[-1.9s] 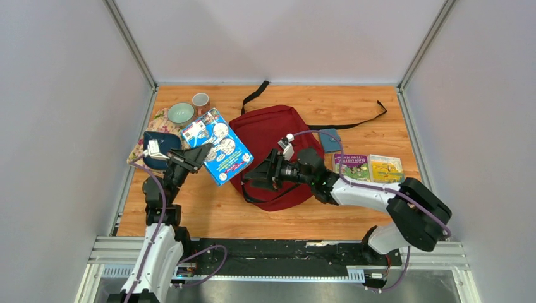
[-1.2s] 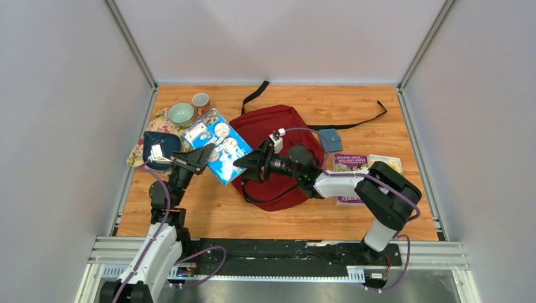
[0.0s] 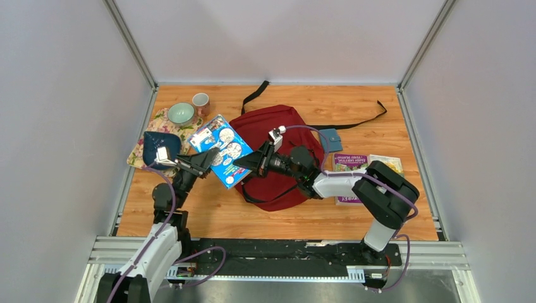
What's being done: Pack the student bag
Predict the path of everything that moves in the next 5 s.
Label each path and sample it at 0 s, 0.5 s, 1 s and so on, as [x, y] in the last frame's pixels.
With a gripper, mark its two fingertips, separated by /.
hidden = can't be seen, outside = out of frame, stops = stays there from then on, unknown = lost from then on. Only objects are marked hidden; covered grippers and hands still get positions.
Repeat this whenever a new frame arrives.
blue picture book: [221, 151] [299, 138] [348, 151] [355, 158] [356, 160] [356, 161] [353, 162] [340, 165] [316, 169] [293, 172] [283, 162]
left gripper: [219, 148]/[216, 154] [250, 160]/[244, 166] [294, 178]/[279, 184] [300, 182]/[287, 187] [298, 183]/[290, 187] [297, 184]/[294, 186] [297, 178]/[294, 180] [293, 159]/[289, 162] [288, 147]/[285, 149] stops
right gripper: [234, 162]/[237, 167] [298, 151]/[301, 156] [342, 164]/[344, 169] [348, 171]/[351, 176] [349, 173]/[351, 178] [349, 173]/[352, 178] [348, 174]/[350, 179] [338, 177]/[341, 182] [319, 178]/[322, 182] [297, 176]/[301, 180] [287, 165]/[290, 169]

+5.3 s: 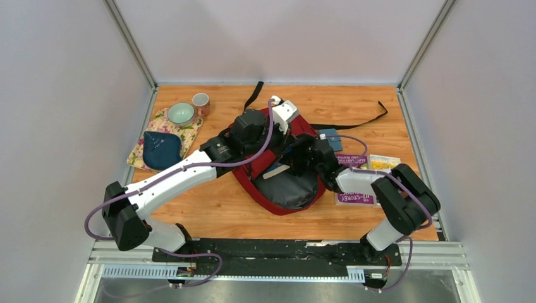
left gripper: [286, 148]/[283, 151] [283, 159]/[280, 162] [283, 164]/[279, 166] [283, 165]/[280, 167] [282, 167]/[279, 170] [278, 171]/[275, 174] [291, 185]/[278, 191] [314, 179]/[295, 188] [345, 175]/[328, 180] [346, 183]/[331, 185] [347, 184]/[333, 185]
right gripper: [281, 159]/[284, 164] [279, 165]/[287, 174] [285, 174]/[293, 183] [282, 172]/[289, 180] [286, 164]/[291, 174] [303, 164]/[309, 176] [330, 166]/[337, 180] [362, 167]/[371, 181] [370, 172]/[381, 194] [364, 177]/[377, 198] [358, 182]/[372, 201]

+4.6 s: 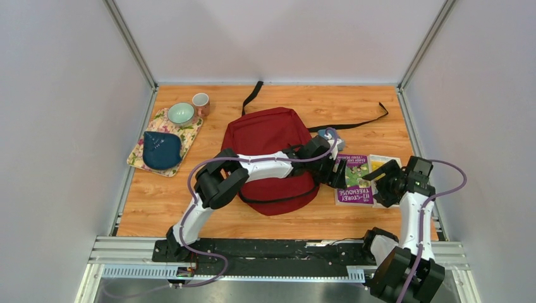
purple Treehouse book: [353, 179] [353, 179] [354, 179] [354, 177] [342, 186] [342, 186] [342, 184] [342, 181] [340, 177] [338, 173] [339, 171]
left gripper: [346, 184]/[331, 186] [348, 184]/[333, 185] [347, 183]/[337, 183] [343, 182]/[338, 182] [330, 189]/[324, 189] [332, 193]/[318, 190] [330, 190]/[322, 189] [328, 186]/[323, 187] [326, 182]/[322, 184] [323, 179]/[320, 181] [323, 175]/[320, 178]
right gripper: [363, 177]/[376, 198] [358, 182]/[371, 202] [355, 179]/[368, 197] [353, 178]/[367, 197] [354, 178]/[364, 195] [351, 183]/[361, 198] [350, 182]/[361, 197] [349, 177]/[360, 193] [347, 171]/[359, 187] [345, 165]/[358, 182] [342, 163]/[354, 177]

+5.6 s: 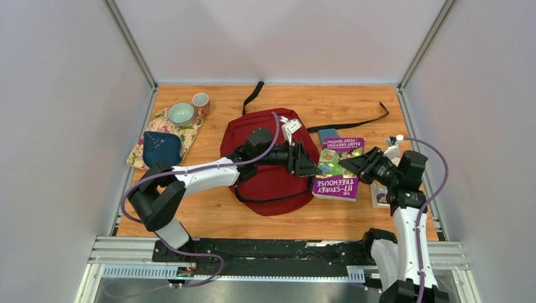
purple Treehouse book: [339, 168] [326, 162] [316, 164] [310, 169] [277, 168] [255, 160] [261, 157] [266, 154] [269, 153] [275, 153] [324, 150]
left gripper: [322, 171]/[319, 174] [313, 161]/[310, 164] [306, 154]/[303, 157] [303, 154]/[300, 157] [269, 158]/[267, 162] [248, 154]/[246, 159] [251, 152]/[249, 156] [255, 148]/[253, 152] [258, 147]/[255, 151] [263, 145]/[258, 153] [277, 156]/[267, 169]
right gripper: [339, 162]/[348, 171] [327, 156]/[331, 161] [314, 158]/[318, 162] [308, 163]/[312, 166] [312, 169]/[324, 174] [308, 174]/[321, 180] [285, 180]/[298, 185] [281, 173]/[289, 178] [282, 167]/[287, 172] [286, 167]/[290, 172] [327, 167]/[330, 172]

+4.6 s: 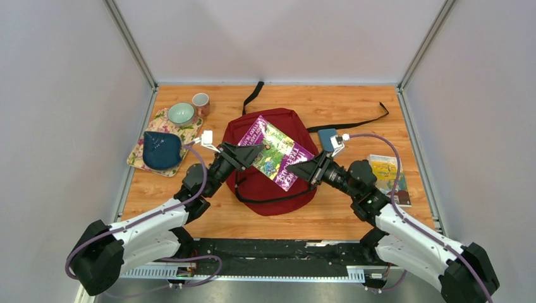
purple Treehouse book: [276, 153] [331, 150] [350, 155] [350, 157] [347, 158] [345, 159] [344, 159] [351, 169] [323, 183] [291, 175] [285, 169]
left gripper: [264, 145]/[259, 153] [279, 157]/[269, 171] [291, 187]/[274, 196] [290, 195]/[276, 201] [287, 198]/[277, 200] [283, 191]/[278, 192] [278, 172]/[274, 174] [276, 154]/[271, 157] [281, 154]/[277, 156] stops
right gripper: [286, 167]/[291, 172] [333, 167]/[336, 172] [348, 171]/[350, 176] [348, 172]/[351, 177] [345, 173]/[348, 178] [344, 173]/[346, 178] [344, 173]/[347, 178] [351, 184]/[354, 189] [332, 192]/[335, 197] [305, 181]/[308, 185] [297, 173]/[301, 178]

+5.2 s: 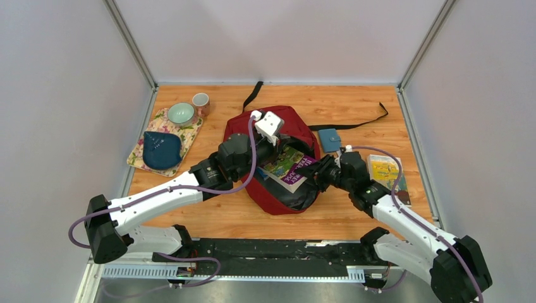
purple Treehouse book: [283, 166] [274, 159] [268, 159] [269, 161] [269, 159] hidden hidden hidden hidden hidden hidden
left gripper: [280, 153]/[276, 156] [280, 155]/[276, 157] [280, 158]/[275, 160] [277, 160]/[273, 163] [275, 162]/[271, 164] [275, 162]/[271, 165] [275, 167]/[271, 170] [286, 170]/[278, 177] [301, 173]/[286, 184] [314, 175]/[295, 189] [321, 177]/[301, 187]
right gripper: [296, 170]/[299, 174] [287, 162]/[290, 167] [283, 162]/[286, 168] [287, 170]/[291, 177] [287, 173]/[292, 181] [280, 162]/[284, 171] [288, 156]/[293, 167] [314, 158]/[322, 171] [345, 163]/[355, 176] [372, 163]/[383, 179] [384, 159]/[394, 176]

